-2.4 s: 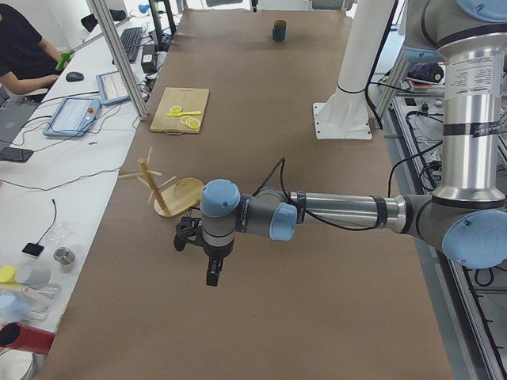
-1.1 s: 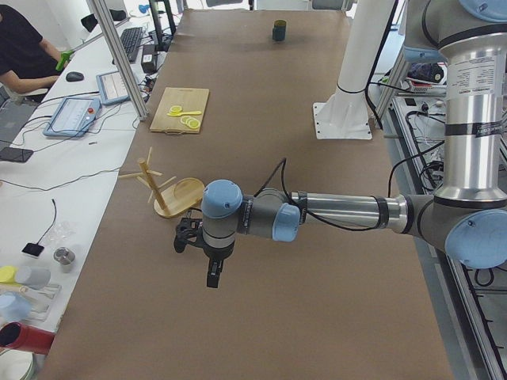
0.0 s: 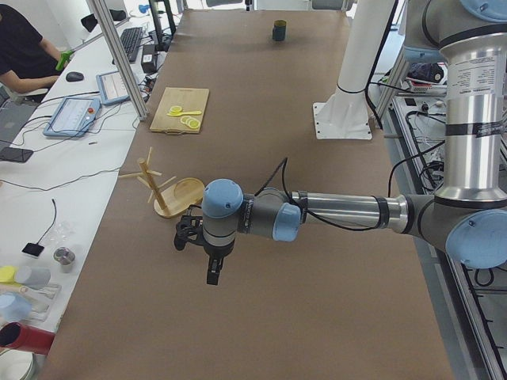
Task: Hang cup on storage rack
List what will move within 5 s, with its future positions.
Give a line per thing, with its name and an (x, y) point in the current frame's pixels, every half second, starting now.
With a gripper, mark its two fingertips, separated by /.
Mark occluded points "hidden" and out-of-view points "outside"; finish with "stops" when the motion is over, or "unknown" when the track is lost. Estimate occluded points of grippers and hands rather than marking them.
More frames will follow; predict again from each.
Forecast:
dark teal cup: (279, 31) (279, 31) (279, 31) (279, 31) (279, 31) (279, 31) (279, 31) (279, 31) (275, 28) (264, 20) (252, 14)
robot's left gripper: (214, 279)/(220, 251) (215, 280)/(221, 251) (214, 279)/(220, 250) (213, 273)/(219, 244) (212, 269)/(219, 241) (213, 270)/(219, 241) (212, 270)/(219, 242) (212, 270)/(219, 242) (212, 270)/(218, 242) (212, 273)/(218, 244) (212, 276)/(218, 248)
robot's right gripper: (248, 13)/(250, 7) (261, 9)/(267, 4) (273, 10)/(282, 6) (275, 12)/(284, 9) (276, 15)/(285, 12) (276, 19)/(285, 16) (277, 23)/(285, 20) (278, 25)/(286, 21) (280, 27)/(285, 25) (277, 24)/(278, 24) (255, 9)/(256, 9)

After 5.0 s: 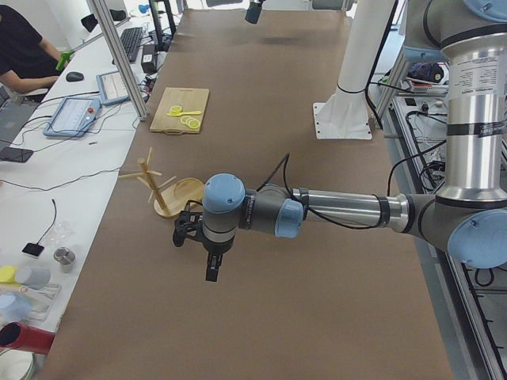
dark teal cup: (253, 13) (241, 25) (228, 37) (236, 65) (240, 90) (240, 104) (241, 108) (242, 113) stops
robot's left gripper: (212, 276)/(218, 247) (211, 279)/(217, 250) (209, 278)/(215, 249) (210, 280)/(216, 251) (210, 281)/(216, 252) (211, 284)/(216, 255) (211, 286)/(216, 257) (210, 286)/(215, 257) (210, 256)/(217, 227) (222, 188)/(230, 162) (215, 125)/(229, 105)
robot's right gripper: (258, 10)/(258, 10) (233, 1)/(233, 1) (224, 28)/(224, 28) (233, 61)/(233, 60) (240, 83)/(240, 83) (233, 98)/(233, 97) (237, 103)/(237, 103) (240, 106)/(239, 104) (238, 94)/(233, 88) (230, 68)/(227, 61) (223, 44)/(224, 36)

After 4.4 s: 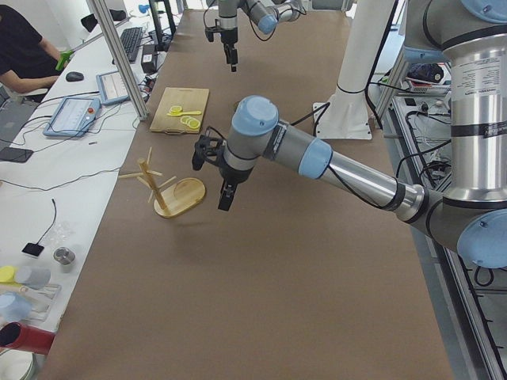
dark teal cup: (242, 115) (242, 115) (242, 115) (242, 115) (242, 115) (242, 115) (242, 115) (242, 115) (237, 103) (232, 91) (219, 93)
robot's left gripper: (221, 207)/(228, 180) (215, 133)/(228, 111) (209, 121)/(227, 106) (212, 127)/(228, 115) (228, 129)/(243, 118) (239, 124)/(253, 113) (236, 123)/(250, 112) (240, 121)/(251, 112) (247, 115)/(251, 113) (239, 98)/(242, 95) (229, 91)/(231, 87)
robot's right gripper: (233, 74)/(228, 67) (224, 50)/(225, 42) (221, 29)/(222, 20) (226, 23)/(227, 15) stops

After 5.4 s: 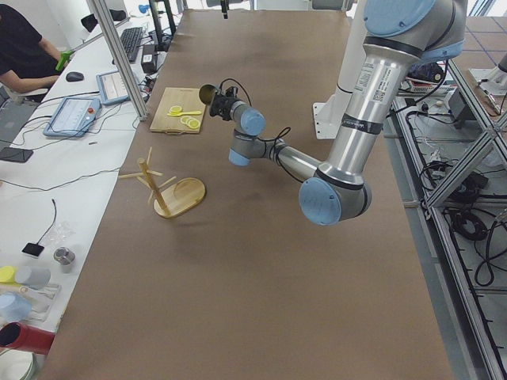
dark teal cup: (209, 95) (191, 110) (178, 122) (175, 123) (174, 121) (174, 119) (173, 117) (168, 122) (163, 127) (159, 128) (155, 128)
robot's left gripper: (221, 102)/(222, 97) (200, 118)/(201, 114) (192, 124)/(192, 119) (187, 124)/(186, 120) (175, 123)/(172, 119) (178, 116)/(175, 113) (186, 119)/(183, 117) (180, 126)/(177, 125) (176, 126)/(173, 125) (172, 130)/(169, 129) (170, 126)/(167, 124)

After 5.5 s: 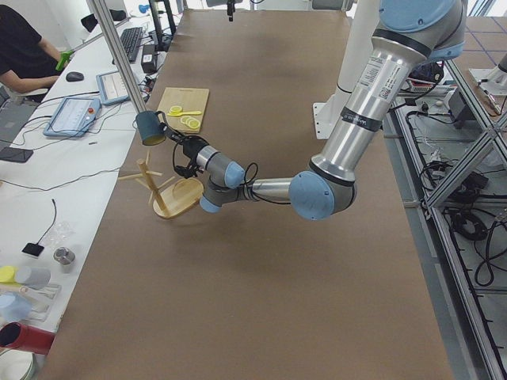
dark teal cup: (151, 127) (151, 136) (152, 143) (154, 146) (154, 149) (154, 151) (154, 154) (153, 155) stops
robot's left gripper: (164, 126)/(161, 125) (163, 133)/(160, 131) (166, 142)/(162, 141) (166, 144)/(163, 142) (166, 146)/(163, 145) (166, 148)/(163, 147) (166, 151)/(163, 150) (167, 151)/(163, 150) (171, 154)/(161, 149) (174, 151)/(162, 146) (194, 152)/(181, 146)

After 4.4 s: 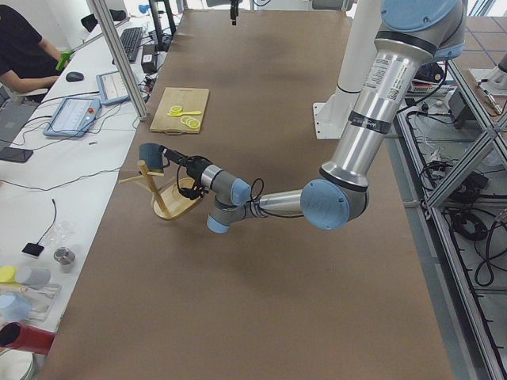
robot's left gripper: (173, 152)/(161, 147) (189, 152)/(176, 147) (204, 140)/(192, 133) (179, 108)/(167, 88) (170, 124)/(166, 93) (160, 169)/(161, 131) (150, 228)/(153, 192) (165, 257)/(171, 228) (204, 284)/(207, 254) (221, 280)/(224, 252) (225, 263)/(229, 236)
robot's right gripper: (234, 27)/(236, 19) (234, 28)/(236, 19) (236, 29)/(238, 20) (240, 26)/(242, 17) (241, 14)/(244, 6) stops

